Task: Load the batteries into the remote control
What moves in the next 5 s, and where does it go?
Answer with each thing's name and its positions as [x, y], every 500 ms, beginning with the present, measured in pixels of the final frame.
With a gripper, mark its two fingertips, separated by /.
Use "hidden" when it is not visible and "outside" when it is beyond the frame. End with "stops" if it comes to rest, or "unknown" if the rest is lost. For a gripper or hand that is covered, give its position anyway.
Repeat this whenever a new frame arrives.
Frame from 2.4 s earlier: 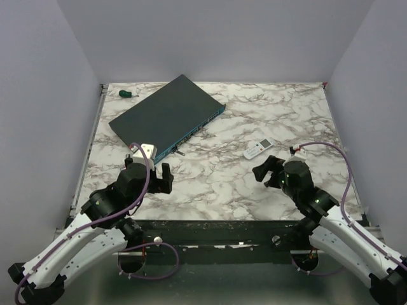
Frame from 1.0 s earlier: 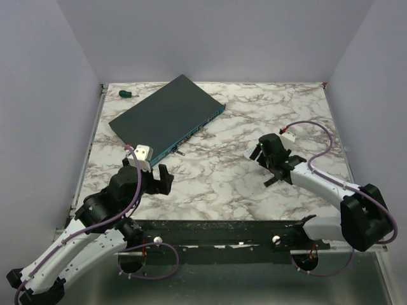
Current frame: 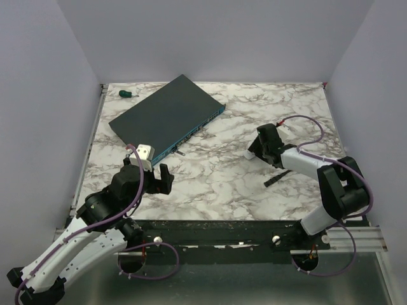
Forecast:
white remote control: [258, 149] [258, 149] hidden hidden [242, 142] hidden hidden [211, 182] [209, 182] [209, 181] [208, 178]
robot's left gripper: [150, 171]/[173, 175] [150, 171]/[173, 175] [149, 170]/[172, 175] [149, 170]/[172, 175] [147, 170]/[170, 172] [144, 164]/[168, 166] [143, 168]/[166, 170] [150, 169]/[172, 169] [177, 173]/[190, 167] [186, 178]/[197, 168] [191, 177]/[200, 166]
robot's right gripper: [252, 148]/[263, 155] [251, 148]/[261, 154] [250, 144]/[259, 149] [253, 147]/[257, 148] [230, 163]/[234, 162] [235, 177]/[240, 175] [230, 187]/[234, 185] [225, 190]/[229, 188] [212, 191]/[216, 187] [213, 187]/[217, 183] [210, 184]/[213, 180]

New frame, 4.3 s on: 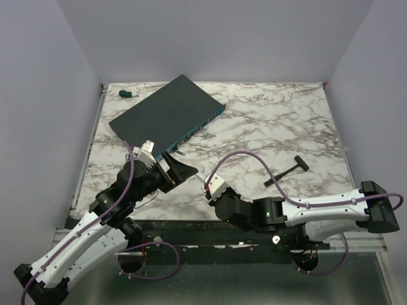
white remote control: [208, 184] [210, 178] [206, 178] [202, 179] [199, 180] [199, 182] stops
robot's left gripper: [185, 178]/[196, 169] [189, 178]/[198, 167] [194, 175]/[200, 166] stops
robot's right gripper: [212, 191]/[216, 187] [214, 181]/[218, 177] [206, 186]/[210, 182] [205, 183]/[208, 179] [204, 183]/[208, 178] [194, 189]/[204, 177] [195, 194]/[212, 175] [201, 188]/[219, 169] [200, 201]/[214, 183] [198, 200]/[208, 188] [200, 197]/[208, 187]

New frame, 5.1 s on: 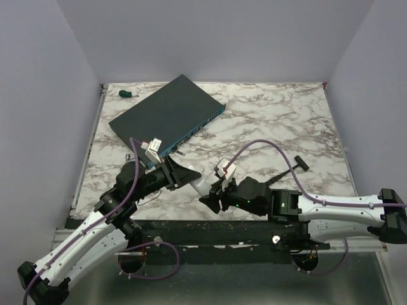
robot's left gripper: [197, 174]/[200, 173] [198, 175]/[201, 174] [198, 176]/[202, 175] [199, 176]/[201, 176] [194, 175]/[196, 175] [190, 171]/[192, 170] [192, 171]/[193, 171] stops
robot's right gripper: [200, 197]/[208, 187] [200, 197]/[208, 187] [200, 198]/[207, 187] [199, 197]/[207, 187] [200, 193]/[212, 180] [226, 182]/[234, 177] [222, 187]/[227, 187] [221, 187]/[224, 186] [216, 189]/[219, 189] stops

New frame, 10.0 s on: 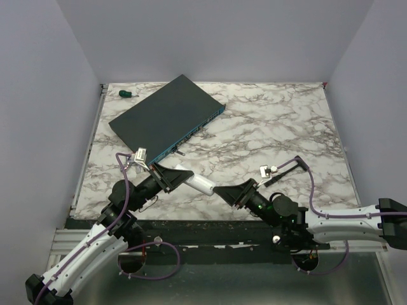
robot's right gripper: [214, 187]/[217, 187] [213, 187]/[216, 188] [213, 186]/[217, 186] [212, 185]/[216, 186] [212, 184]/[216, 185] [213, 183]/[217, 184] [214, 184]/[218, 184] [216, 184]/[219, 185] [216, 184]/[219, 186] [219, 182]/[222, 184] [214, 181]/[226, 172]

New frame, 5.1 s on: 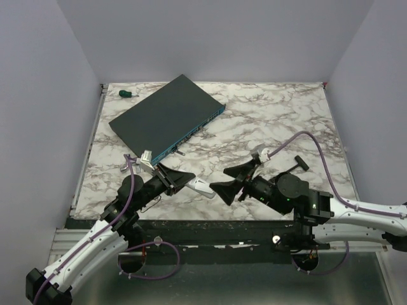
white remote control: [197, 184] [197, 184] [197, 184] [197, 184] [196, 184] [195, 186] [194, 186] [190, 186] [182, 186] [179, 187] [179, 188]
robot's left gripper: [193, 176]/[194, 174] [193, 177]/[194, 175] [193, 176]/[194, 175] [193, 176]/[194, 174] [193, 176]/[193, 175] [193, 178]/[193, 176] [193, 178]/[193, 176] [191, 181]/[192, 179] [179, 179]/[180, 178] [175, 181]/[177, 179] [175, 181]/[177, 180]
robot's right gripper: [210, 184]/[222, 171] [200, 201]/[210, 180] [202, 198]/[210, 180] [202, 196]/[210, 181] [203, 194]/[209, 183] [205, 189]/[206, 187] [206, 185]/[206, 185] [225, 162]/[225, 162] [242, 161]/[242, 161] [242, 167]/[243, 166] [239, 170]/[245, 167]

